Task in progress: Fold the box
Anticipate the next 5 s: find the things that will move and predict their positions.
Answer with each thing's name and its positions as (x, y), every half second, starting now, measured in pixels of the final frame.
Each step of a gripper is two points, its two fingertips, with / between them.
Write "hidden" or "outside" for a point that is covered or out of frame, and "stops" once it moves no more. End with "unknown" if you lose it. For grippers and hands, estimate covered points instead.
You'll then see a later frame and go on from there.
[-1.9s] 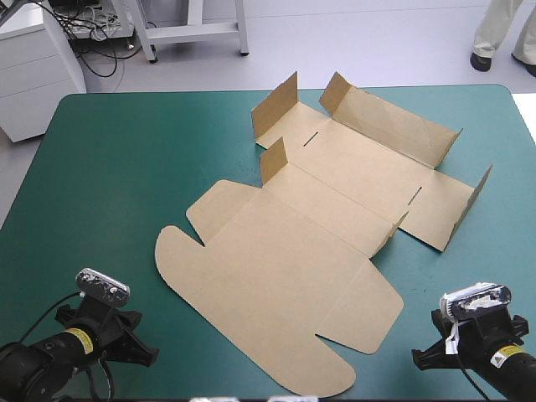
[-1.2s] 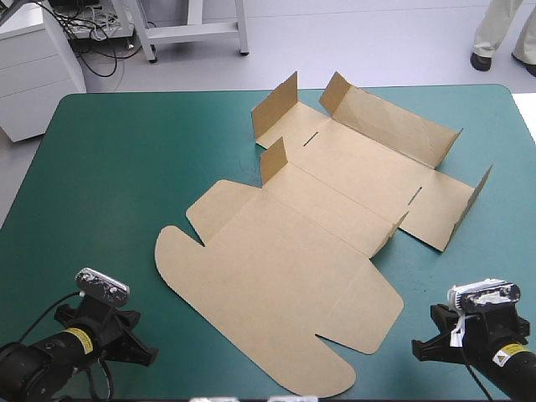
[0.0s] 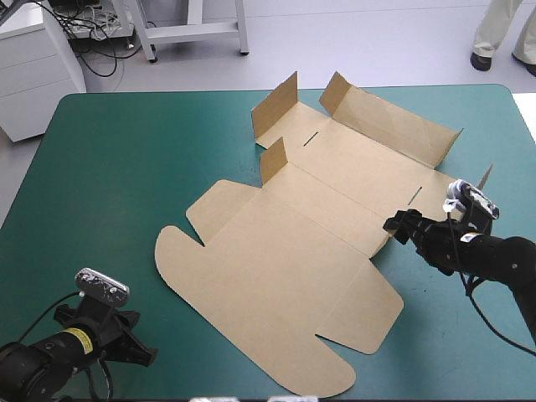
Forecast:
brown cardboard box: (318, 224) (318, 224) (318, 224) (308, 219) (307, 216) (340, 204) (332, 210) (305, 222) (292, 233) (296, 241) (297, 243)
right gripper: (386, 226)/(402, 238) (375, 206)/(402, 231) (371, 219)/(397, 244) (381, 233)/(384, 236) (381, 211)/(384, 215) (403, 145)/(408, 143) (380, 128)/(384, 125) (338, 130)/(341, 126) (308, 144)/(311, 140) (302, 154)/(305, 150) (302, 149)/(313, 136)

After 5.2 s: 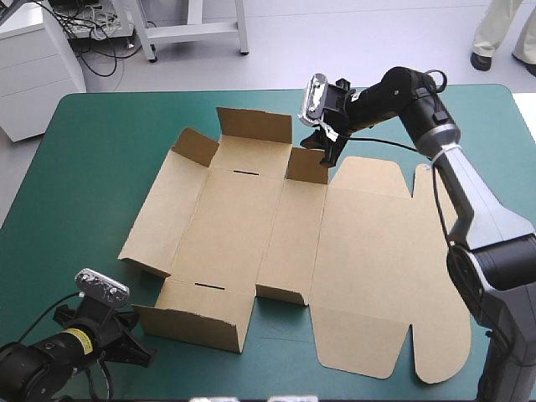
left gripper: (132, 315)/(137, 318) (132, 315)/(137, 318) (119, 308)/(123, 311) (130, 266)/(137, 272) (147, 223)/(157, 232) (148, 221)/(151, 230) (148, 220)/(145, 229) (152, 220)/(143, 230) (162, 224)/(151, 235) (168, 228)/(160, 234) (171, 223)/(167, 226)
right gripper: (301, 145)/(317, 128) (336, 130)/(361, 115) (388, 160)/(410, 152) (428, 219)/(442, 214) (450, 271)/(457, 268) (450, 282)/(457, 279) (450, 294)/(456, 290) (450, 301)/(456, 298) stops

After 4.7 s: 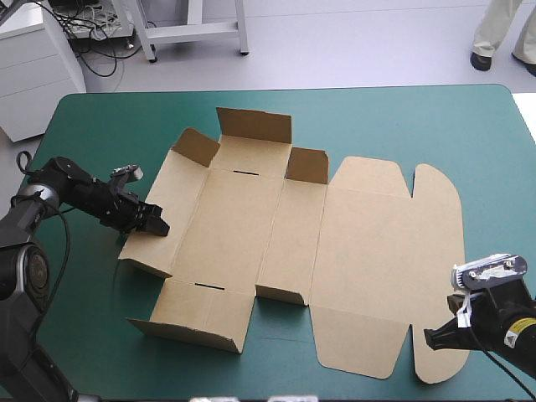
brown cardboard box: (297, 243) (300, 247) (303, 251) (305, 253) (304, 258) (300, 264) (297, 271) (294, 276) stops
left gripper: (168, 229)/(164, 233) (173, 217)/(169, 219) (188, 195)/(186, 195) (220, 159)/(218, 156) (241, 148)/(240, 144) (253, 156)/(253, 151) (256, 174)/(257, 167) (257, 188)/(260, 180) stops
right gripper: (450, 301)/(456, 298) (450, 301)/(456, 298) (452, 301)/(457, 298) (456, 300)/(462, 297) (458, 300)/(464, 296) (459, 299)/(465, 296) (459, 299)/(465, 295) (461, 291)/(474, 287) (463, 255)/(497, 249) (431, 201)/(451, 198) (405, 160)/(414, 160)

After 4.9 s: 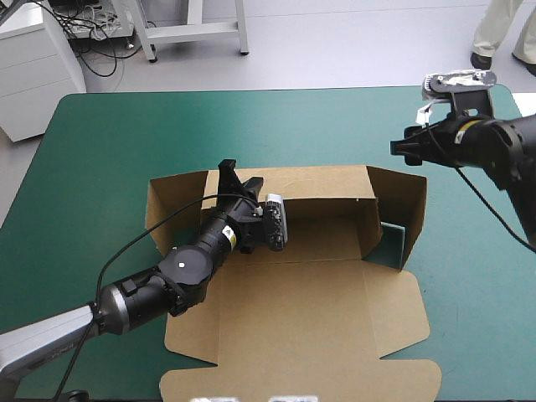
brown cardboard box: (294, 276) (293, 276) (291, 275) (289, 275) (287, 276) (287, 275) (287, 274) (286, 274) (289, 276) (298, 282) (302, 283)
left gripper: (257, 188)/(260, 180) (256, 188)/(258, 179) (254, 187)/(257, 179) (254, 187)/(256, 178) (254, 187)/(256, 178) (254, 186)/(257, 177) (255, 185)/(257, 176) (255, 185)/(257, 176) (260, 191)/(260, 177) (275, 217)/(272, 192) (279, 249)/(276, 240)
right gripper: (407, 159)/(416, 160) (399, 162)/(408, 161) (390, 165)/(400, 164) (387, 179)/(397, 186) (377, 206)/(385, 213) (364, 218)/(370, 223) (352, 219)/(359, 225) (341, 216)/(356, 223) (355, 202)/(367, 205) (356, 199)/(366, 200) (358, 197)/(367, 199)

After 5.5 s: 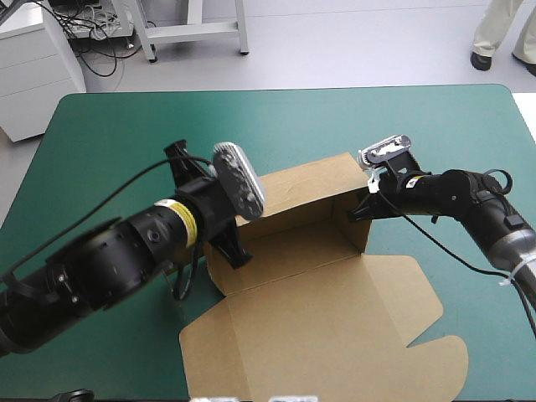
brown cardboard box: (302, 283) (302, 283) (304, 280) (307, 274) (307, 266) (303, 270) (302, 271) (302, 271) (306, 270) (328, 253) (355, 223)
left gripper: (226, 203)/(214, 183) (152, 164)/(153, 161) (116, 148)/(121, 152) (103, 148)/(109, 152) (102, 148)/(108, 152) (102, 145)/(108, 149) (103, 147)/(109, 151) (103, 149)/(109, 153) stops
right gripper: (358, 197)/(367, 199) (358, 197)/(367, 199) (360, 189)/(368, 190) (361, 177)/(369, 177) (348, 162)/(356, 162) (339, 163)/(349, 161) (342, 178)/(357, 174) (348, 194)/(367, 190) (355, 201)/(372, 198) (384, 180)/(392, 178) (430, 147)/(439, 146)

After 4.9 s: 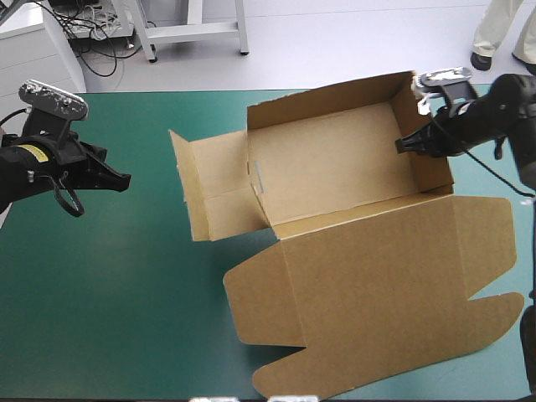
brown cardboard box: (353, 228) (359, 208) (352, 207) (359, 207) (353, 202) (344, 196) (335, 190) (322, 185) (310, 182) (306, 185) (305, 186)
left gripper: (99, 150)/(105, 153) (121, 156)/(126, 160) (196, 170)/(200, 174) (231, 160)/(232, 165) (235, 151)/(236, 156) (234, 144)/(236, 149) (234, 136)/(236, 141) (237, 131)/(238, 137) (239, 125)/(239, 132) (239, 116)/(238, 124) (240, 117)/(230, 124)
right gripper: (420, 151)/(430, 150) (458, 136)/(467, 136) (453, 136)/(462, 135) (455, 137)/(464, 136) (443, 132)/(452, 131) (429, 125)/(438, 124) (415, 119)/(424, 118) (401, 115)/(410, 115) (389, 113)/(398, 113) (382, 115)/(392, 115) (381, 116)/(390, 116)

